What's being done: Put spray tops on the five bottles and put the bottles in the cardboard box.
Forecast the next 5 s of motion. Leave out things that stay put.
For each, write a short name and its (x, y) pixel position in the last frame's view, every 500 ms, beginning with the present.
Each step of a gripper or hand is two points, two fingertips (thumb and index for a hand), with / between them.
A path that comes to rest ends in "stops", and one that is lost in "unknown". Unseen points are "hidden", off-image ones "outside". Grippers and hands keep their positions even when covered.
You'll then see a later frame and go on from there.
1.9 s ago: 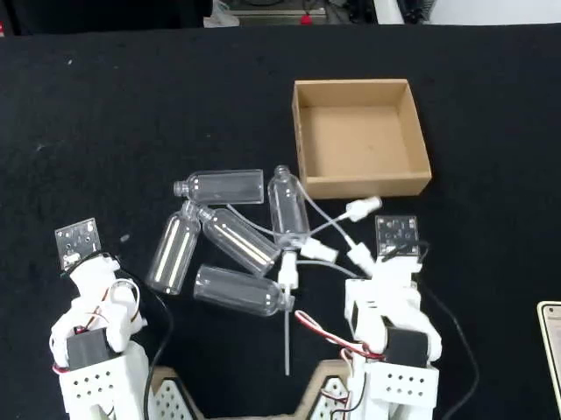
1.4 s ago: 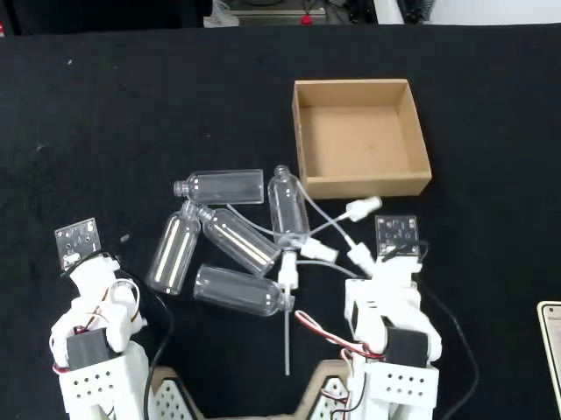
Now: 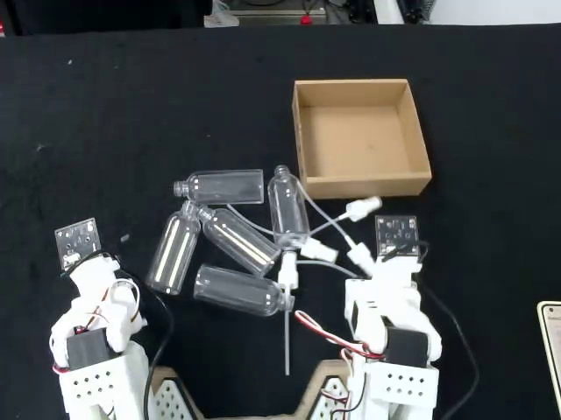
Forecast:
clear plastic bottle: (288, 209) (288, 209) (288, 209) (288, 209) (288, 209) (288, 209) (288, 209) (285, 210) (283, 210) (278, 209) (276, 208)
right gripper: (382, 278)/(391, 278) (382, 278)/(391, 278) (380, 250)/(389, 250) (394, 175)/(403, 174) (389, 184)/(411, 176) (291, 175)/(323, 161) (273, 196)/(310, 182) (267, 211)/(307, 198) (266, 216)/(306, 205) (261, 213)/(297, 204) (259, 211)/(294, 202)

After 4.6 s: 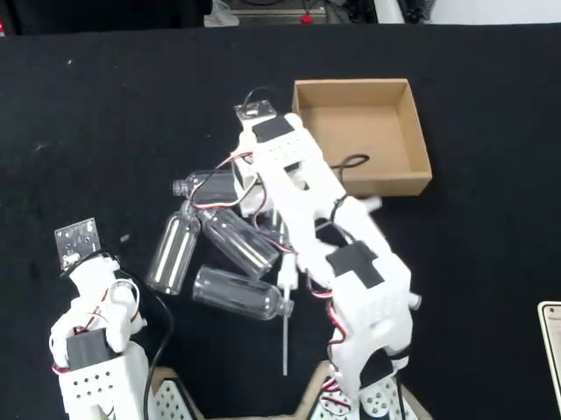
clear plastic bottle: (277, 208) (276, 208) (275, 207) (341, 218) (453, 236) (473, 288) (474, 306) hidden hidden hidden hidden
clear plastic bottle: (174, 249) (172, 249) (170, 248) (164, 246) (155, 245) stops
right gripper: (259, 212)/(295, 203) (258, 210)/(293, 202) (257, 209)/(292, 200) (324, 219)/(359, 215) (435, 236)/(472, 241) (456, 264)/(498, 280) (482, 257)/(523, 277) (485, 262)/(526, 283) (481, 272)/(522, 294) (477, 282)/(518, 304) (468, 283)/(510, 304)

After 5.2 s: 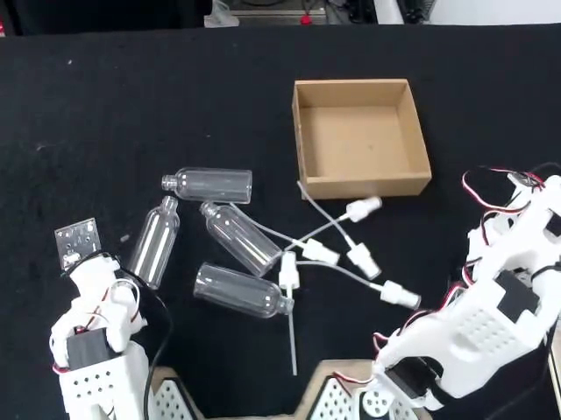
clear plastic bottle: hidden hidden (489, 280) (489, 279) (491, 277) (505, 244) (509, 206) (482, 220) (466, 207) (446, 200) (485, 211)
left gripper: (102, 282)/(110, 280) (102, 282)/(110, 280) (102, 282)/(110, 280) (102, 282)/(110, 280) (102, 282)/(110, 280) (102, 282)/(110, 280) (102, 282)/(110, 280) (102, 282)/(111, 280) (104, 278)/(113, 277) (124, 255)/(134, 256) (193, 225)/(204, 229)
right gripper: (466, 282)/(508, 303) (470, 259)/(513, 278) (476, 255)/(514, 272) (477, 253)/(514, 268) (479, 250)/(516, 264) (491, 227)/(528, 242) (490, 202)/(527, 216) (464, 207)/(501, 217) (449, 193)/(487, 201) (425, 185)/(468, 191) (462, 197)/(506, 207)

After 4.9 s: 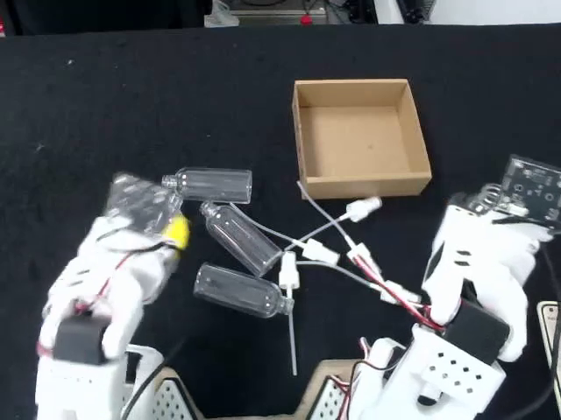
clear plastic bottle: (484, 210) (487, 213) (484, 216) (484, 216) (484, 216) (484, 216) (471, 213) (452, 208) (395, 198) (316, 190) (289, 190)
clear plastic bottle: (242, 239) (242, 239) (242, 239) (236, 232) (230, 225) stops
clear plastic bottle: (241, 291) (241, 291) (241, 291) (235, 295) (229, 299) (214, 309) (188, 328) (173, 342) stops
white spray top with tube: (289, 293) (289, 293) (289, 293) (281, 293) (272, 293) (259, 263) (206, 202) (144, 208) (152, 192) (161, 124) (204, 105)
left gripper: (174, 215)/(184, 218) (268, 265)/(281, 275) (280, 260)/(324, 275) (274, 264)/(309, 274) (268, 267)/(293, 273) (260, 233)/(279, 238) (210, 164)/(230, 167) (147, 172)/(167, 173) (152, 151)/(171, 152) (159, 71)/(178, 71) (208, 49)/(227, 52)
right gripper: (461, 196)/(505, 207) (465, 199)/(508, 210) (461, 205)/(505, 213) (461, 205)/(505, 213) (461, 205)/(505, 213) (461, 205)/(505, 213) (449, 202)/(492, 209) (430, 198)/(473, 204) (372, 189)/(414, 187) (291, 182)/(332, 169) (263, 182)/(303, 166)

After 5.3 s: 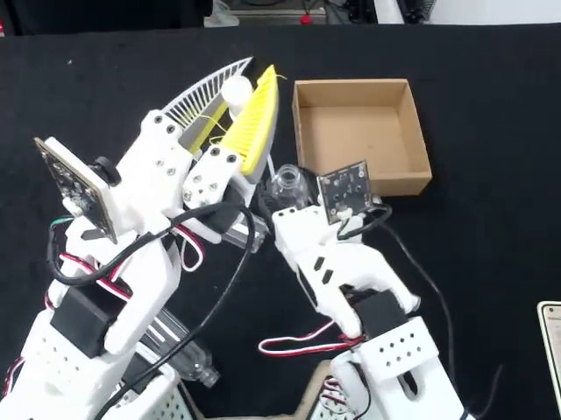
clear plastic bottle: (289, 191) (290, 191) (291, 191) (291, 191) (291, 191) (291, 191) (291, 191) (293, 195) (294, 198) (319, 193) (367, 165)
white spray top with tube: (245, 112) (262, 104) (277, 112) (284, 130) (287, 144) (287, 149) (283, 159) (290, 174) (297, 180) (325, 174) (375, 138)
left gripper: (253, 58)/(273, 65) (269, 48)/(288, 56) (285, 63)/(302, 69) (293, 84)/(309, 91) (297, 102)/(311, 108) (296, 108)/(310, 114) (293, 119)/(307, 125) (292, 128)/(314, 138) (259, 120)/(298, 134) (184, 155)/(211, 159) (144, 202)/(156, 198)
right gripper: (263, 183)/(303, 167) (264, 183)/(304, 168) (265, 183)/(305, 168) (265, 183)/(305, 168) (265, 183)/(305, 168) (265, 183)/(305, 168) (265, 183)/(305, 169) (266, 187)/(309, 173) (266, 188)/(312, 176) (292, 182)/(339, 171) (340, 145)/(388, 141)

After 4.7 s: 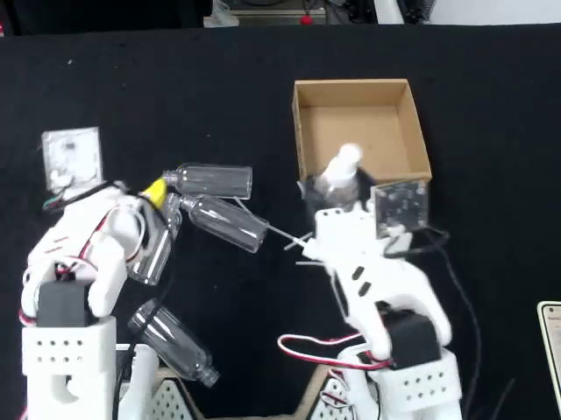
clear plastic bottle: (337, 190) (379, 145) (386, 87) (359, 88) (340, 98) (326, 101) (314, 103) (313, 99) stops
white spray top with tube: (343, 170) (387, 116) (393, 58) (362, 60) (344, 69) (329, 73) (316, 74) (316, 66) stops
left gripper: (149, 182)/(164, 178) (138, 210)/(154, 205) (121, 220)/(158, 213) stops
right gripper: (309, 178)/(357, 168) (353, 123)/(400, 122) (366, 71)/(405, 72) (338, 75)/(378, 73) (321, 82)/(360, 81) (307, 84)/(346, 81) (295, 83)/(334, 80) (295, 75)/(333, 73) stops
human hand: outside outside (438, 418)/(436, 410) (375, 418)/(364, 403) (333, 418)/(324, 400) (316, 418)/(309, 398) (302, 418)/(296, 395) (295, 418)/(293, 386) (283, 414)/(291, 379) (286, 413)/(286, 390) (287, 415)/(285, 391)

